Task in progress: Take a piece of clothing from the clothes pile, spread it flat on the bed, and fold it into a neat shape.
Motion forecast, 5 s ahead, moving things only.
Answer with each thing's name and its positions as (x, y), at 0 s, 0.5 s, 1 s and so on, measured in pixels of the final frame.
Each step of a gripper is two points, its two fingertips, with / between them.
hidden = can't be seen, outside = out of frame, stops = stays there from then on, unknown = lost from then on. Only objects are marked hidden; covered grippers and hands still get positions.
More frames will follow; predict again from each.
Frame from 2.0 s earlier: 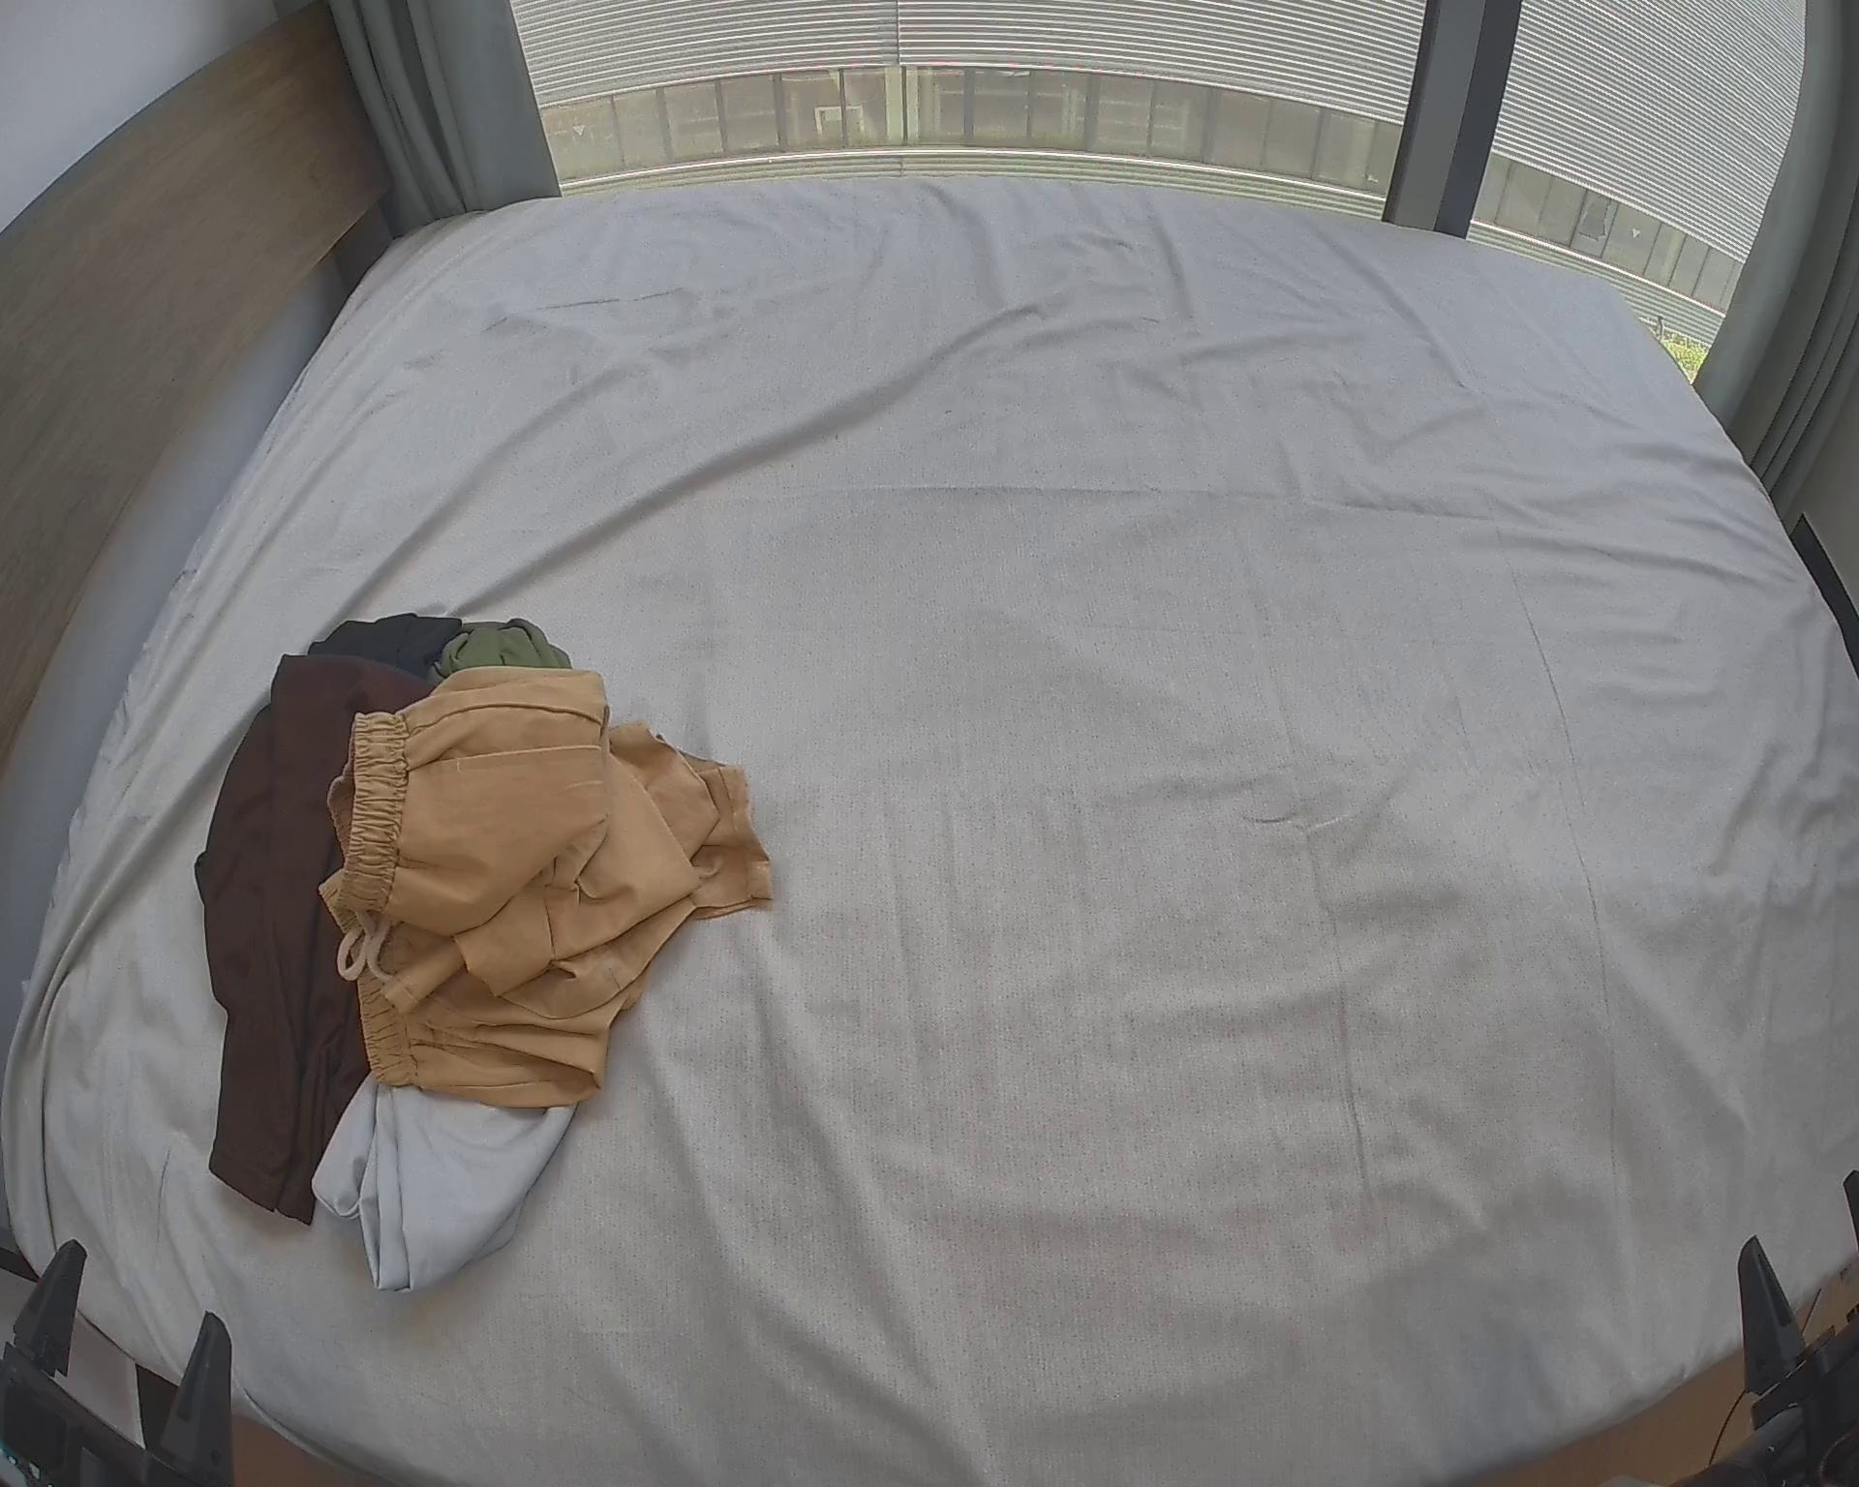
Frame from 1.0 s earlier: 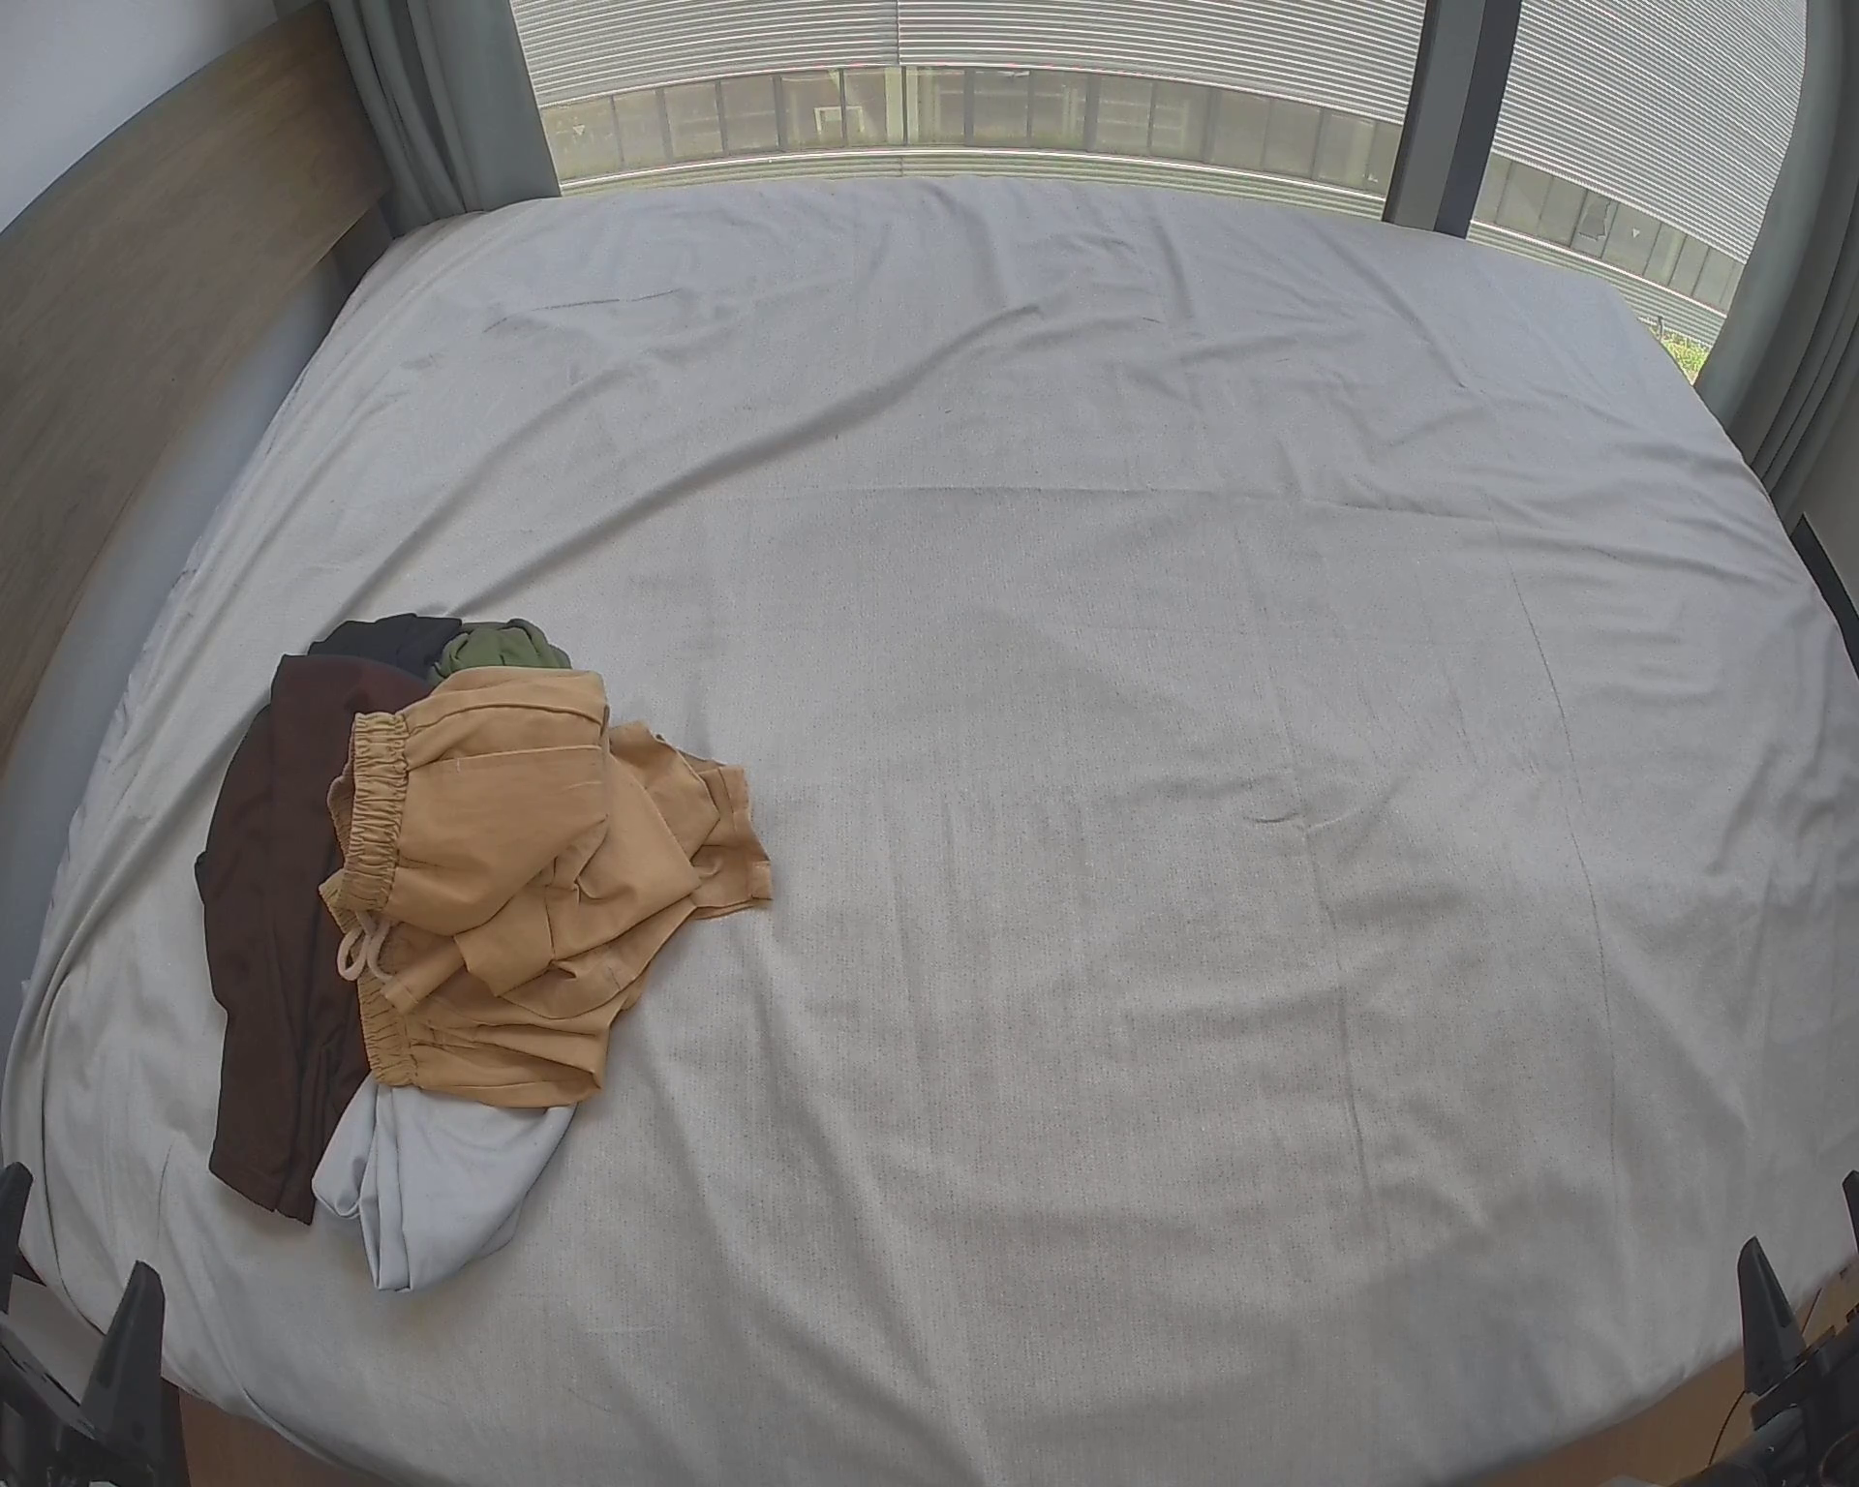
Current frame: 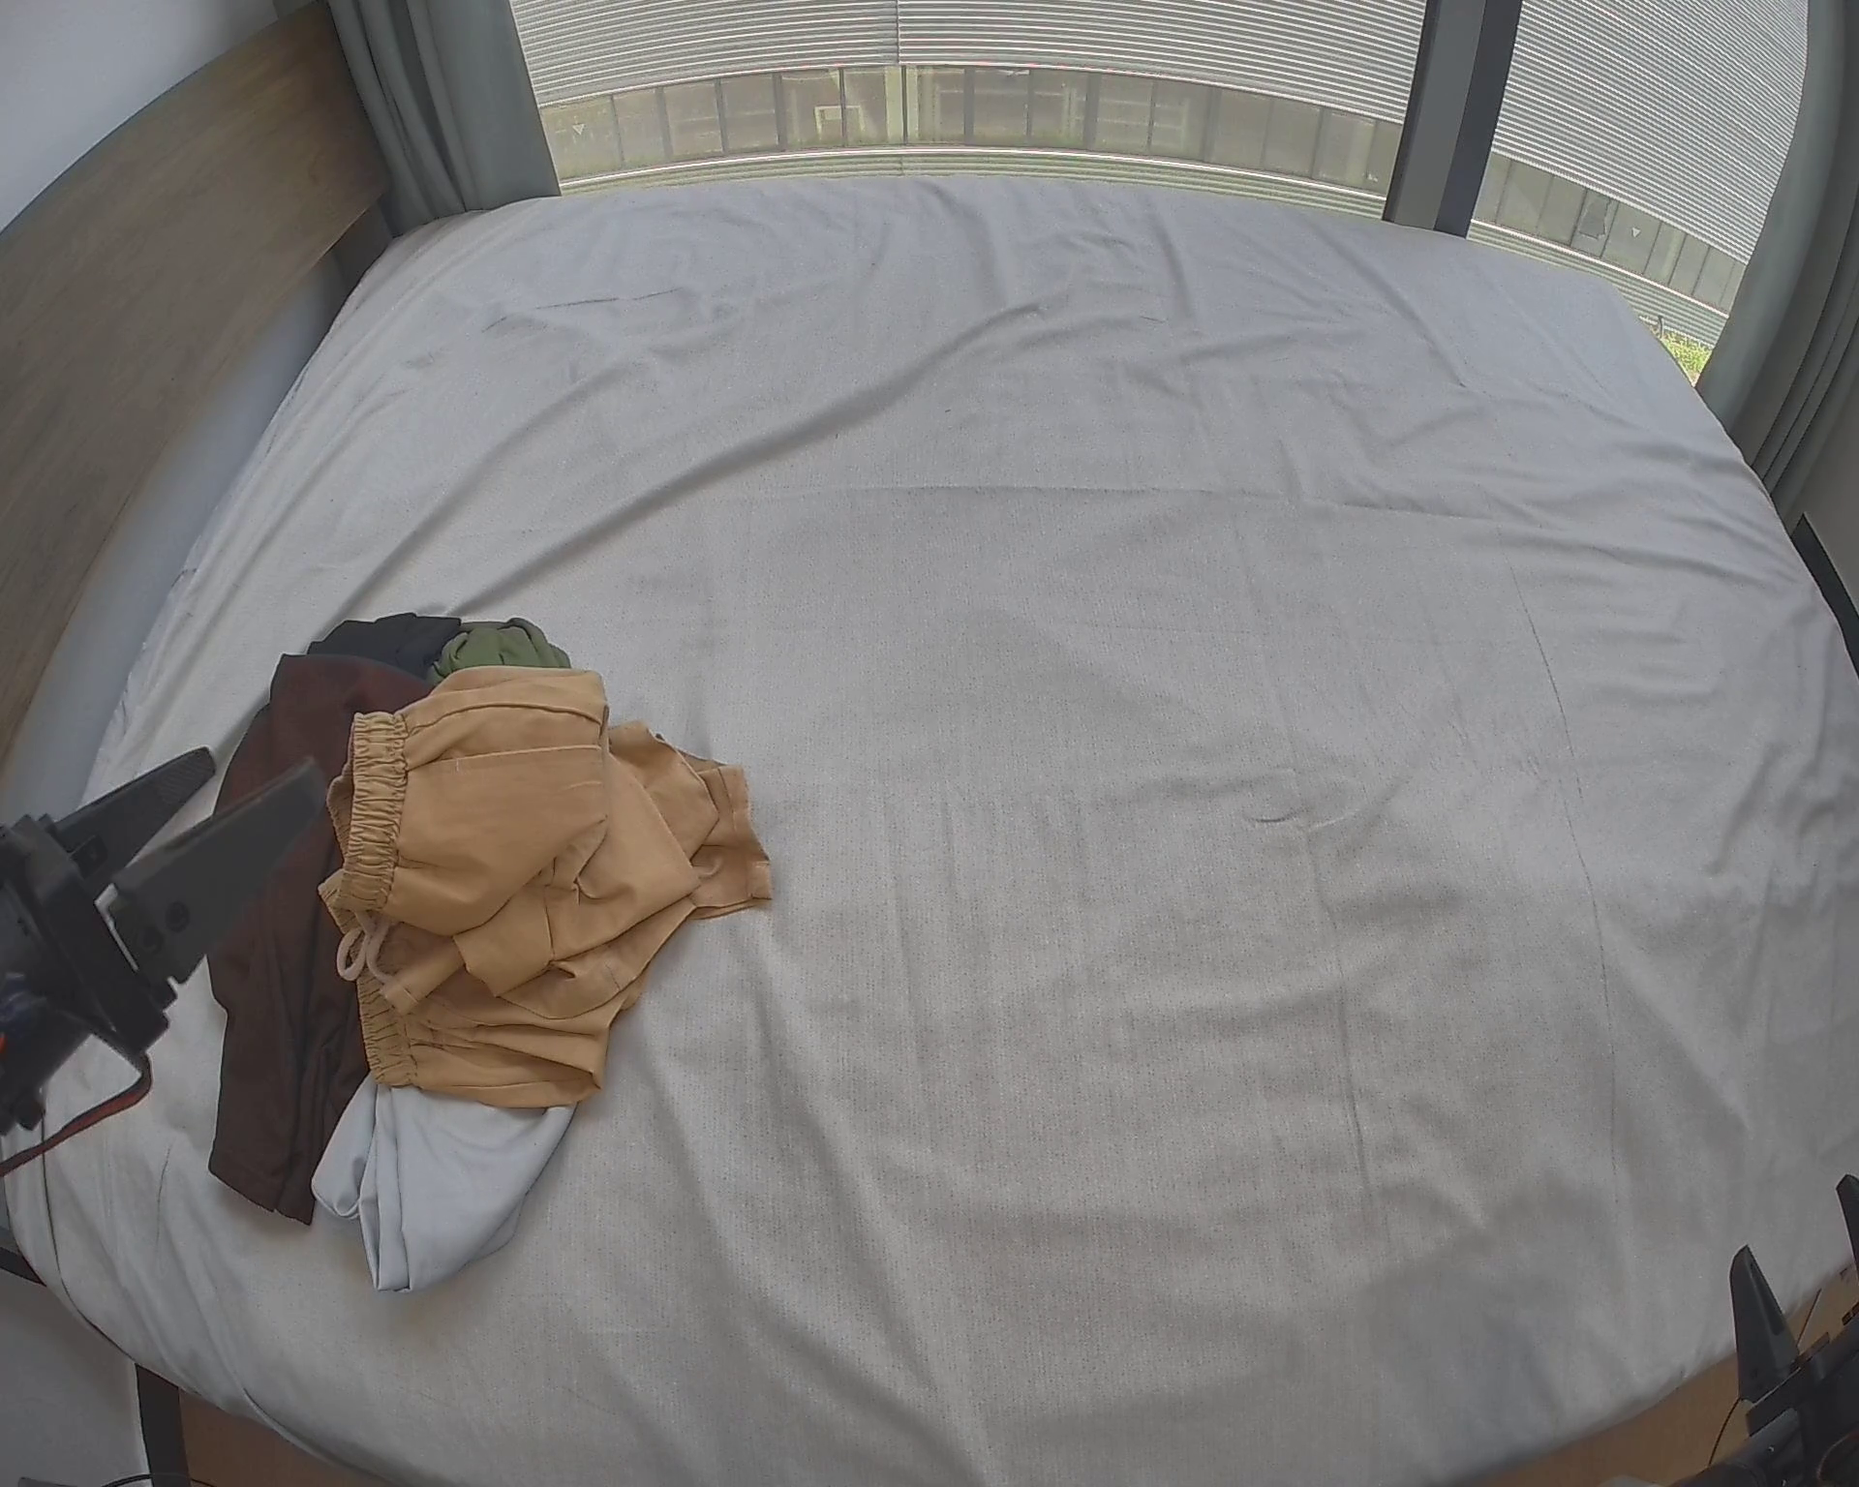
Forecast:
tan drawstring shorts: (529, 880) (529, 880) (529, 880) (529, 880) (529, 880) (529, 880) (529, 880) (533, 880) (539, 871) (550, 845) (571, 842)
robot's left gripper: (202, 752)/(301, 770) (307, 797)/(419, 785) (307, 797)/(412, 768) (320, 793)/(419, 748) (335, 805)/(429, 761) (376, 783)/(462, 727) (399, 773)/(484, 718) (446, 756)/(454, 751) (471, 726)/(476, 723) (480, 640)/(484, 636) (557, 682)/(562, 682)

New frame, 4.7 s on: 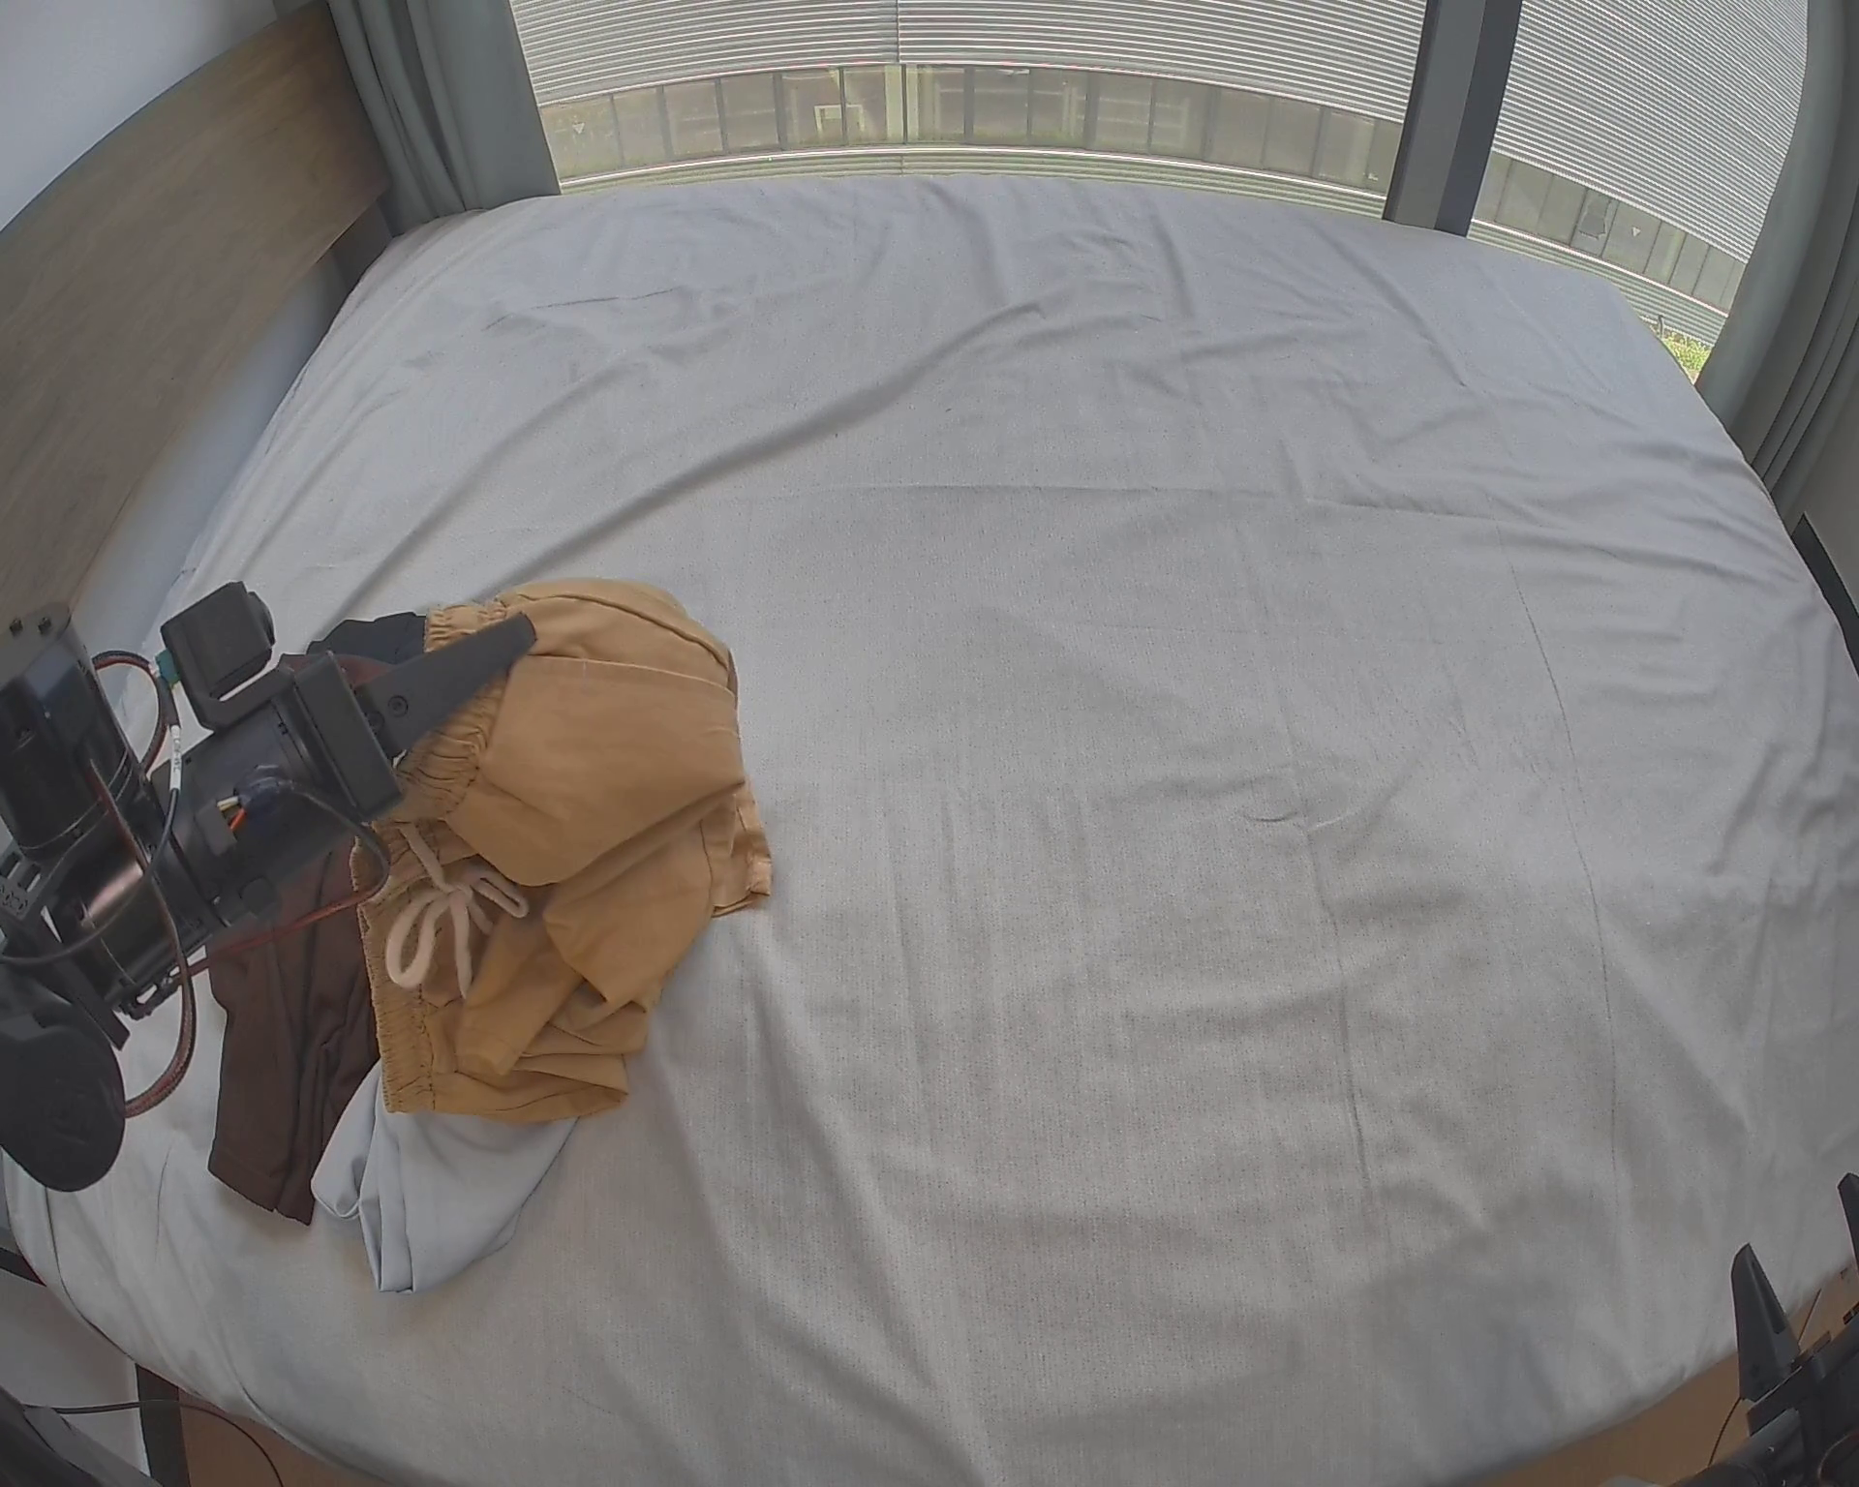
tan drawstring shorts: (555, 833) (582, 848) (619, 861) (700, 853) (812, 787) (904, 702) (933, 703) (919, 761) (906, 819) (891, 821) (889, 819)
robot's left gripper: (518, 628)/(522, 625) (574, 716)/(579, 718) (659, 758)/(665, 760) (755, 581)/(761, 580) (865, 387)/(871, 383) (903, 168)/(906, 157) (858, 167)/(858, 155) (931, 363)/(935, 357) (911, 475)/(917, 472) (843, 443)/(848, 440) (838, 434)/(843, 431)

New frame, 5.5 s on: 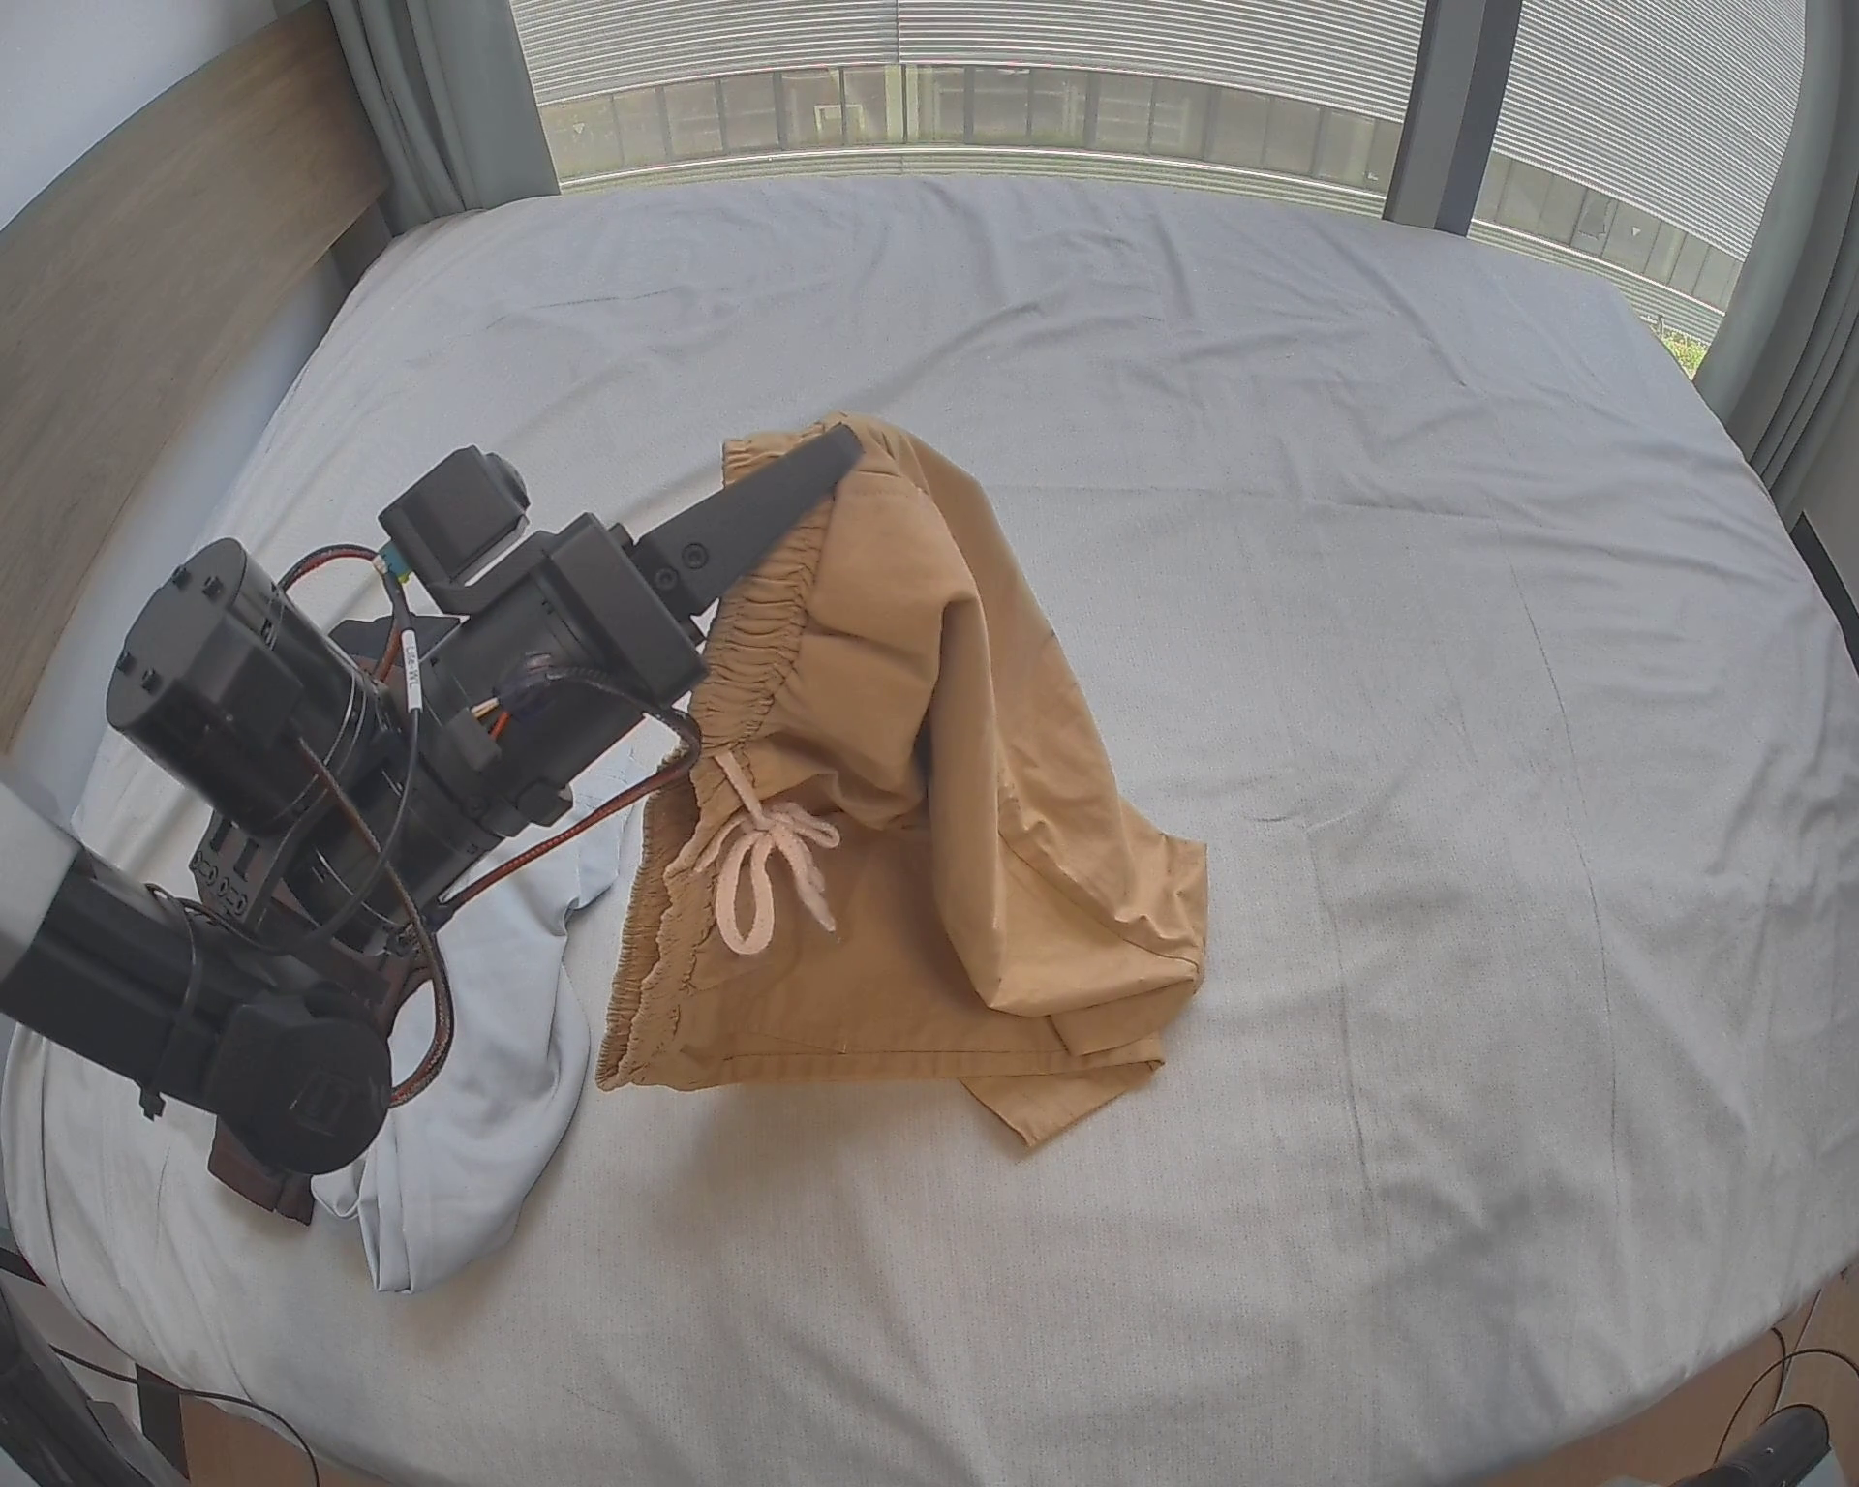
robot's left gripper: (841, 441)/(846, 437) (836, 437)/(841, 434) (835, 444)/(839, 441) (814, 441)/(819, 438) (797, 436)/(802, 433) stops
robot's right gripper: outside (1762, 765)/(1803, 703) (1440, 703)/(1504, 711) (1292, 850)/(1375, 865) (1207, 942)/(1296, 951) (1148, 987)/(1233, 1003) (1115, 1030)/(1200, 1043) (1104, 1005)/(1189, 1022) (1113, 920)/(1188, 953) (1140, 852)/(1207, 896) (1085, 839)/(1155, 879)

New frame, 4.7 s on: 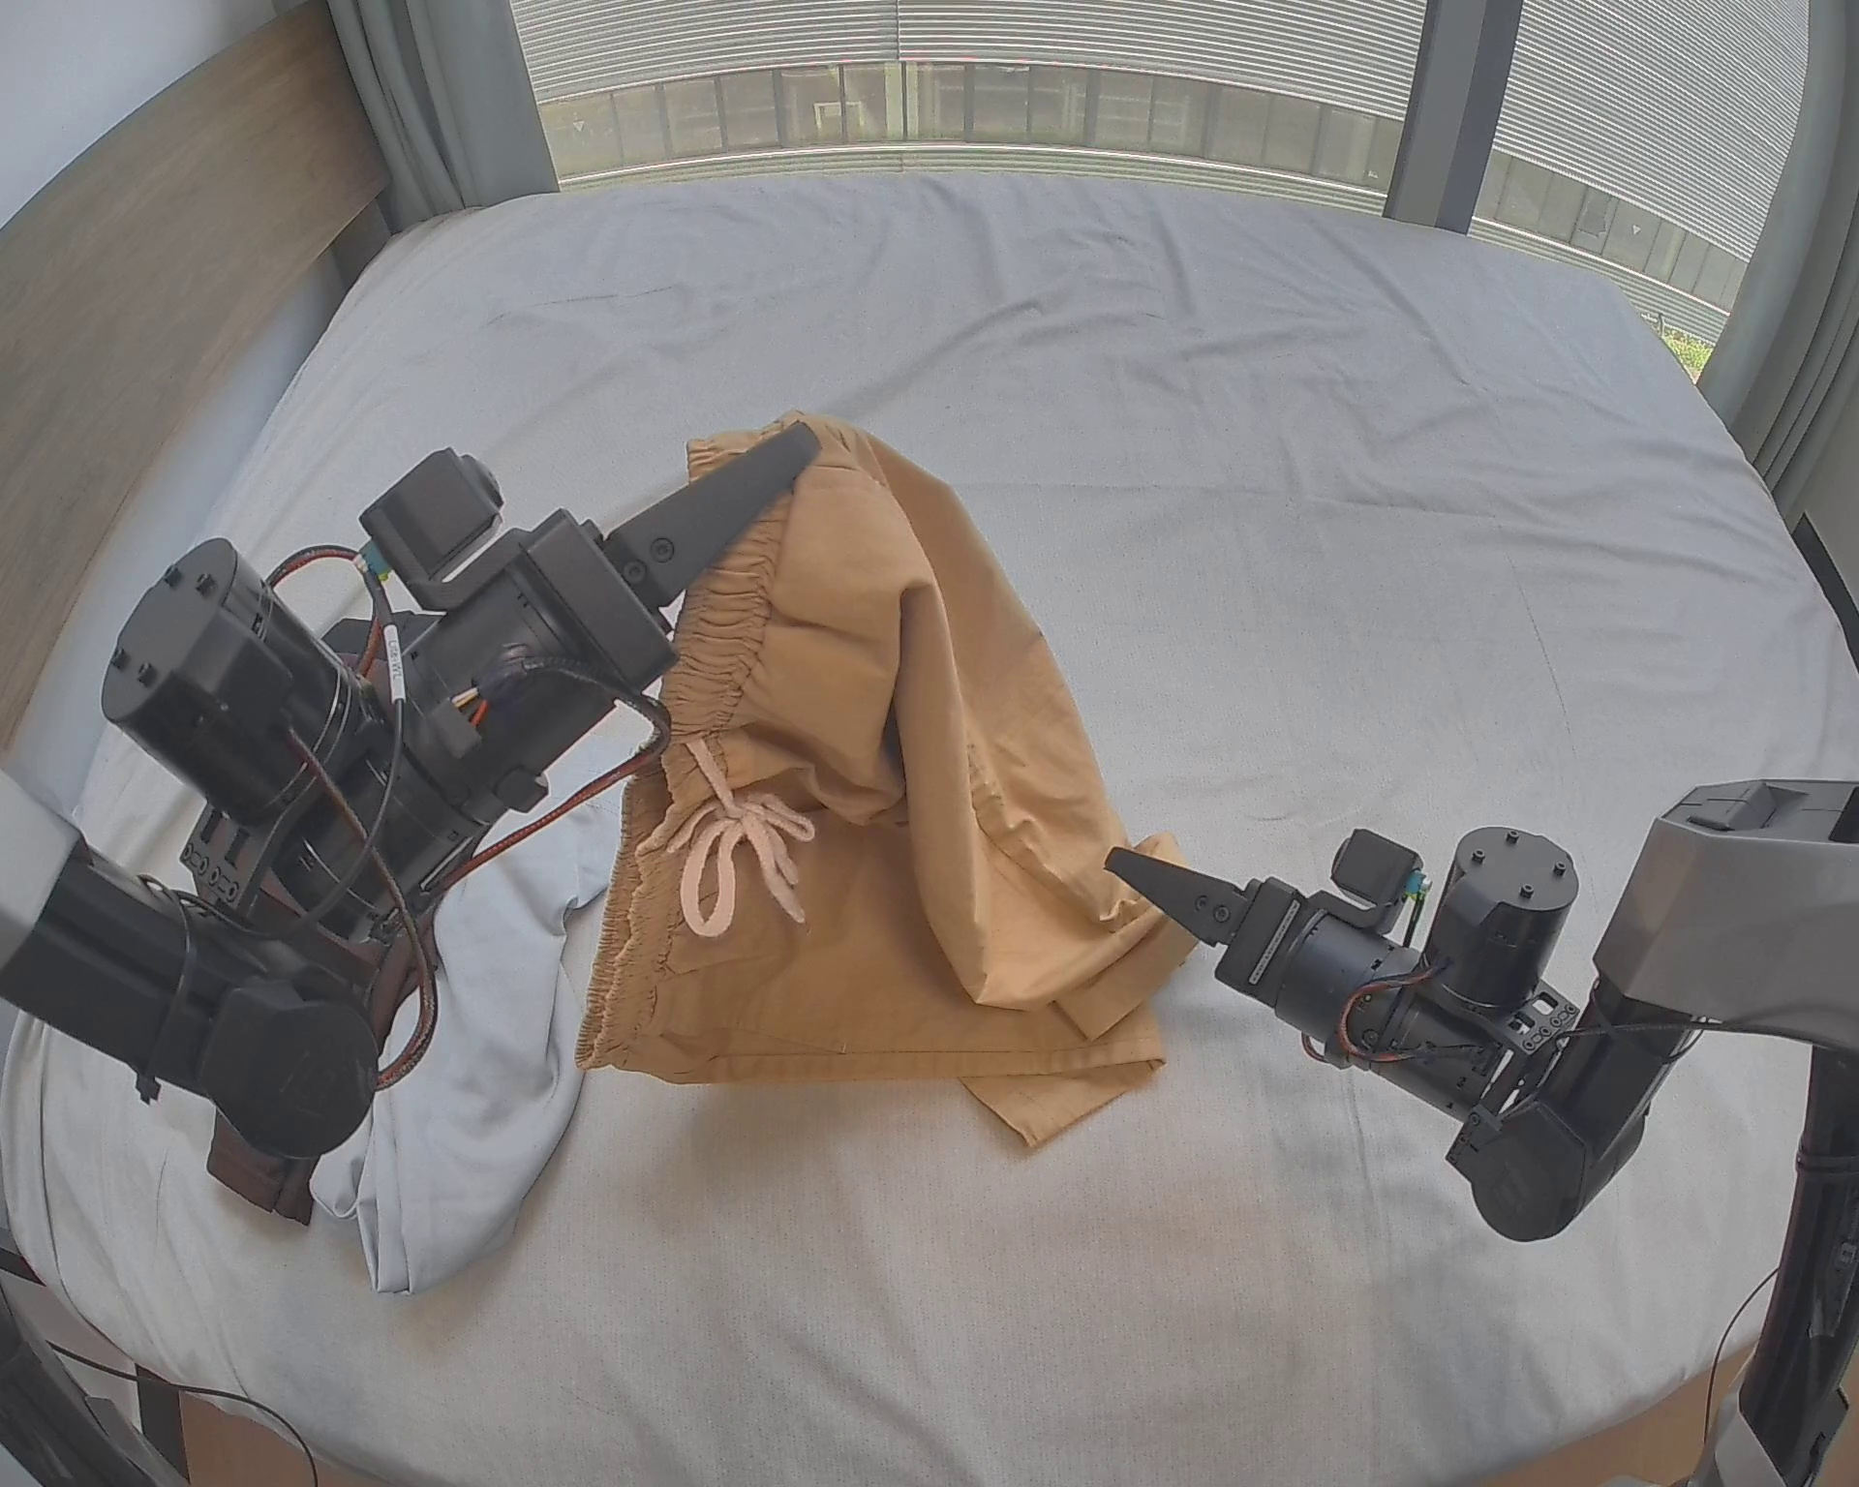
tan drawstring shorts: (871, 816) (871, 816) (876, 814) (877, 816) (877, 815) (877, 814) (877, 813) (893, 818) (930, 793) (945, 782) (961, 775)
robot's left gripper: (798, 439)/(802, 436) (796, 440)/(800, 436) (778, 438)/(783, 435) (758, 439)/(762, 435) (759, 442)/(764, 438) (760, 442)/(764, 438) (755, 430)/(760, 427) (735, 479)/(739, 476) (666, 493)/(669, 490) (631, 496)/(634, 493) (614, 517)/(617, 514)
robot's right gripper: (1119, 849)/(1187, 891) (1080, 837)/(1151, 877) (1159, 823)/(1162, 826) (1223, 839)/(1226, 841) (1138, 895)/(1187, 926) (1123, 864)/(1187, 906) (1154, 894)/(1158, 896) (1214, 774)/(1217, 776) (1320, 661)/(1321, 663) (1381, 614)/(1382, 616) (1440, 582)/(1440, 584)

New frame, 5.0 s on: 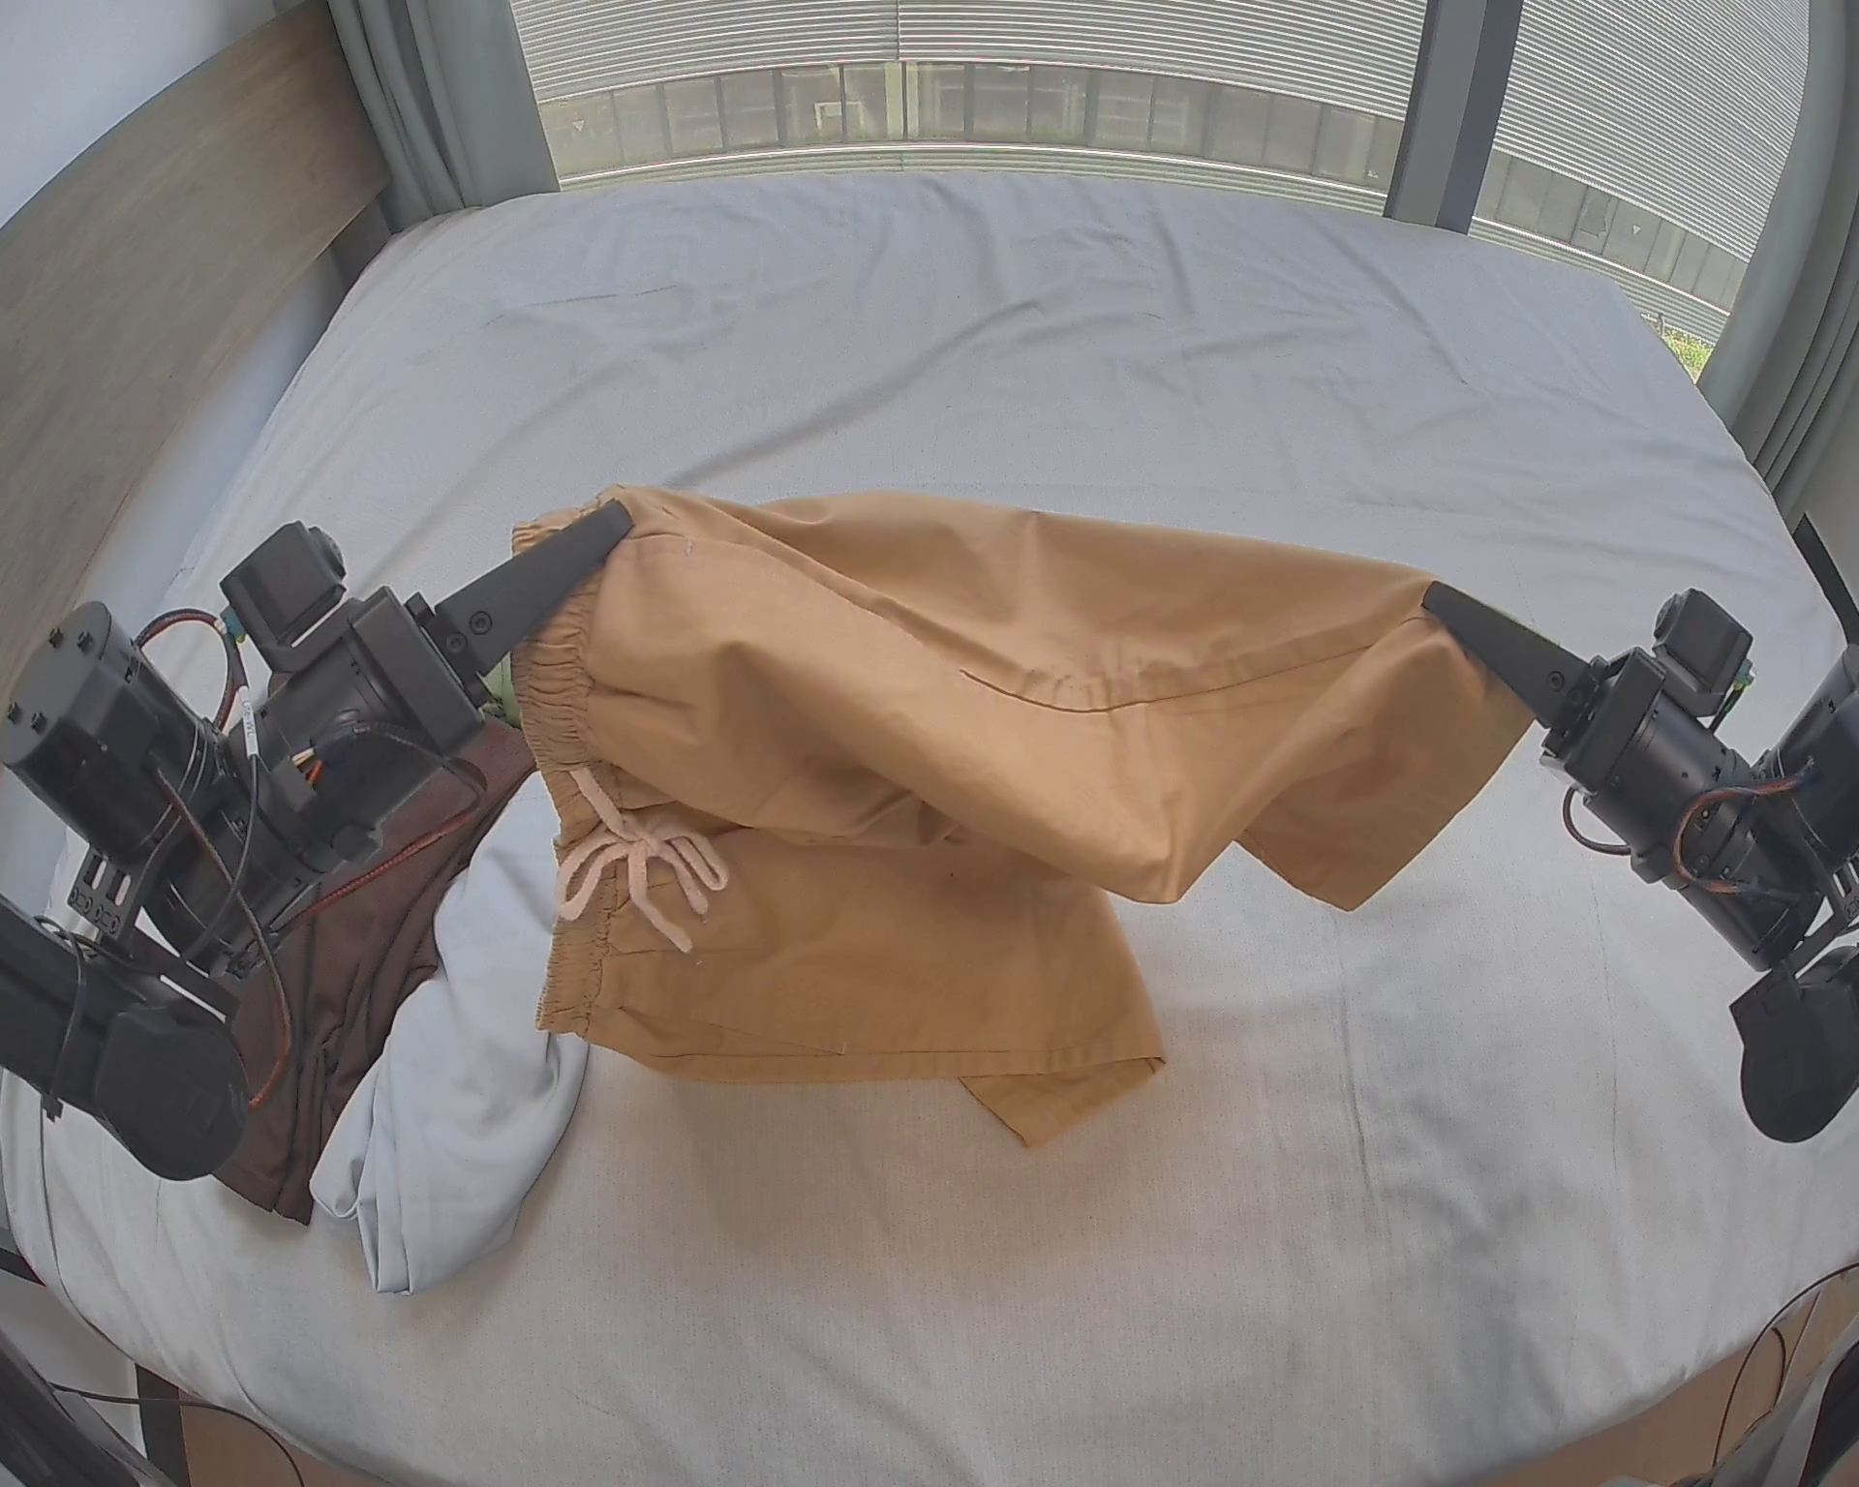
tan drawstring shorts: (961, 775) (964, 758) (961, 749) (959, 749) (956, 746) (956, 746) (956, 749) (936, 737) (918, 731) (908, 736) (905, 741)
robot's left gripper: (614, 517)/(617, 514) (579, 526)/(582, 524) (564, 520)/(567, 517) (558, 517)/(561, 515) (533, 502)/(536, 499) (533, 503)/(536, 500) (537, 511)/(540, 508) (531, 481)/(534, 478) (503, 478)/(506, 475) (525, 487)/(528, 484) (549, 471)/(553, 467)
robot's right gripper: (1440, 582)/(1440, 584) (1483, 550)/(1483, 552) (1498, 540)/(1499, 542) (1501, 548)/(1502, 551) (1504, 558)/(1505, 560) (1501, 562)/(1502, 564) (1501, 562)/(1502, 564) (1467, 525)/(1468, 528) (1416, 512)/(1417, 515) (1377, 520)/(1378, 523) (1335, 499)/(1337, 502)

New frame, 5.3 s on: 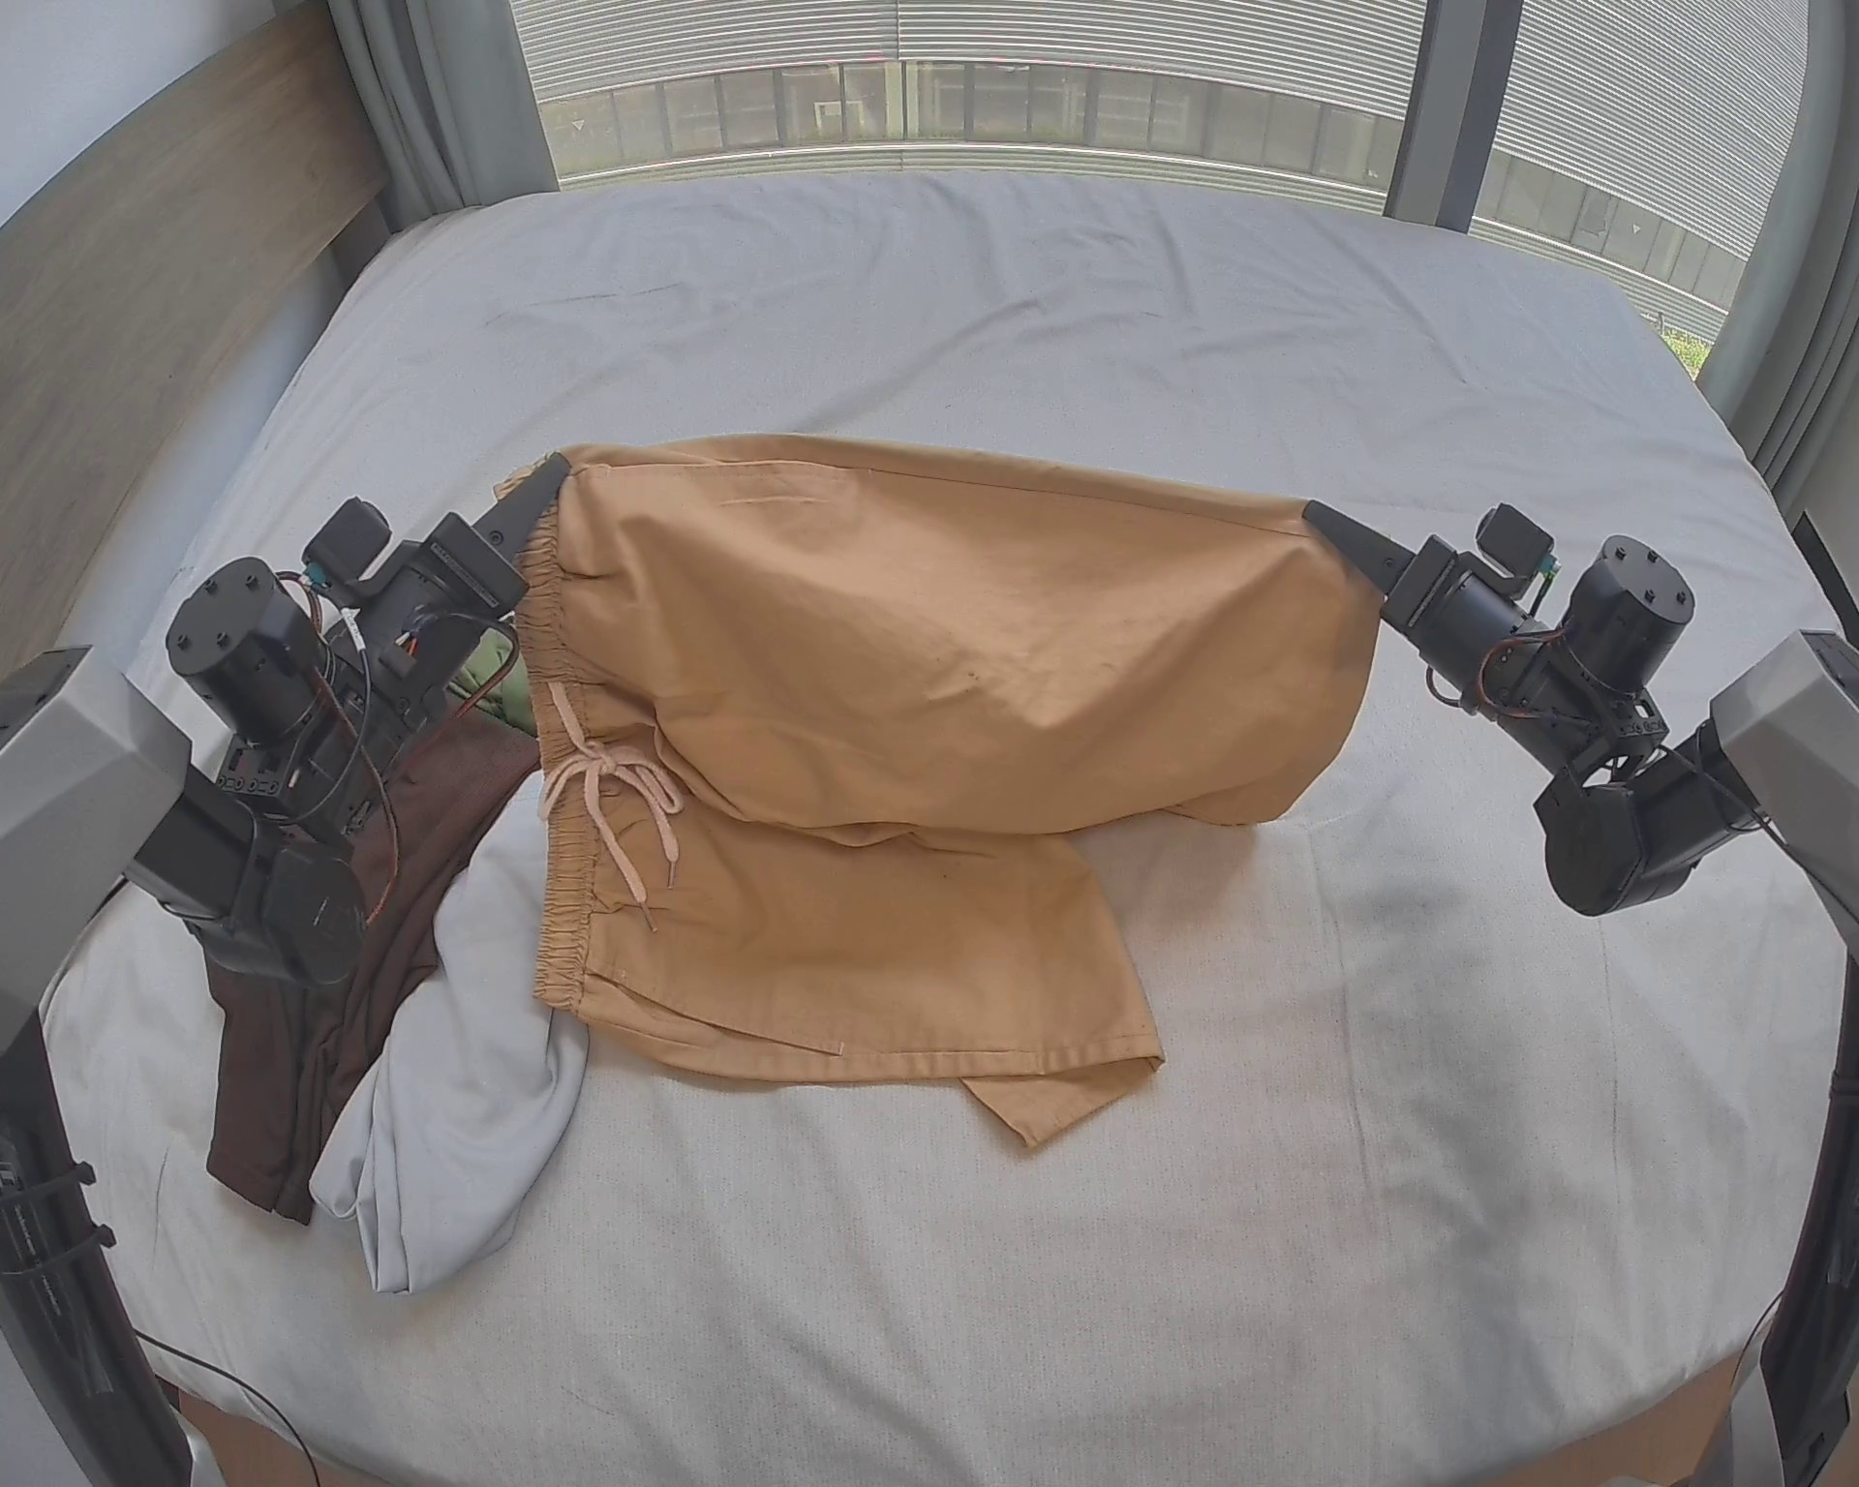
tan drawstring shorts: (903, 743) (891, 752) (879, 761) (871, 773) (868, 789) (866, 804) stops
robot's left gripper: (553, 467)/(557, 464) (558, 456)/(563, 453) (569, 457)/(573, 453) (543, 486)/(608, 432) (525, 576)/(591, 521) (509, 724)/(578, 691) (547, 796)/(616, 785) (579, 849)/(654, 846) stops
robot's right gripper: (1314, 502)/(1317, 504) (1286, 482)/(1288, 484) (1279, 465)/(1282, 467) (1256, 416)/(1304, 457) (1232, 538)/(1285, 570) (1190, 657)/(1248, 680) (1156, 829)/(1223, 837) (1113, 924)/(1188, 917) (1078, 977)/(1155, 965) (1105, 1002)/(1108, 1002) (1098, 979)/(1102, 978)

